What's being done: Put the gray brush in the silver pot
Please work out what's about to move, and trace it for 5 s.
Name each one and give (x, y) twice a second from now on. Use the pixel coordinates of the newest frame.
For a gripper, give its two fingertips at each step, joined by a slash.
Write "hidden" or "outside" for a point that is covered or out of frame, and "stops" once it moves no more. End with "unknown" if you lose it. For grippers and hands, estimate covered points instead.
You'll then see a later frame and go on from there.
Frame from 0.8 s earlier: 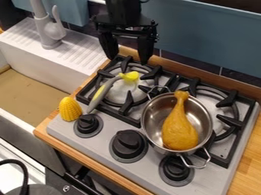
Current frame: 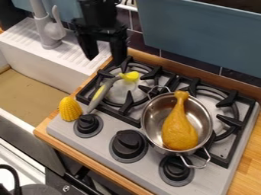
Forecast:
gray and yellow brush: (109, 88) (109, 88) (109, 88) (109, 88) (110, 89) (112, 88) (109, 77) (110, 70) (120, 95) (129, 111) (134, 118)
black robot gripper: (92, 59)/(118, 65) (90, 63)/(113, 74) (93, 79)/(115, 91) (102, 82)/(120, 94) (106, 84)/(117, 92) (109, 83)/(117, 89) (106, 71)/(116, 76) (108, 64)/(120, 68) (119, 88)/(132, 92) (128, 104)/(141, 109) (133, 112)/(145, 117)

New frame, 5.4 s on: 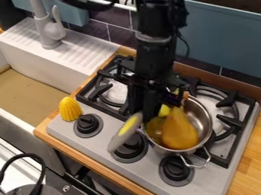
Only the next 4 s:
gray and yellow brush: (137, 124) (142, 123) (154, 129) (162, 142) stops
black robot gripper: (135, 117)/(148, 123) (141, 116)/(153, 121) (147, 115)/(165, 121) (142, 109)/(172, 122) (135, 99)/(171, 114) (129, 79)/(162, 89) (119, 61)/(150, 69) (117, 57)/(146, 63) (115, 59)/(144, 64)

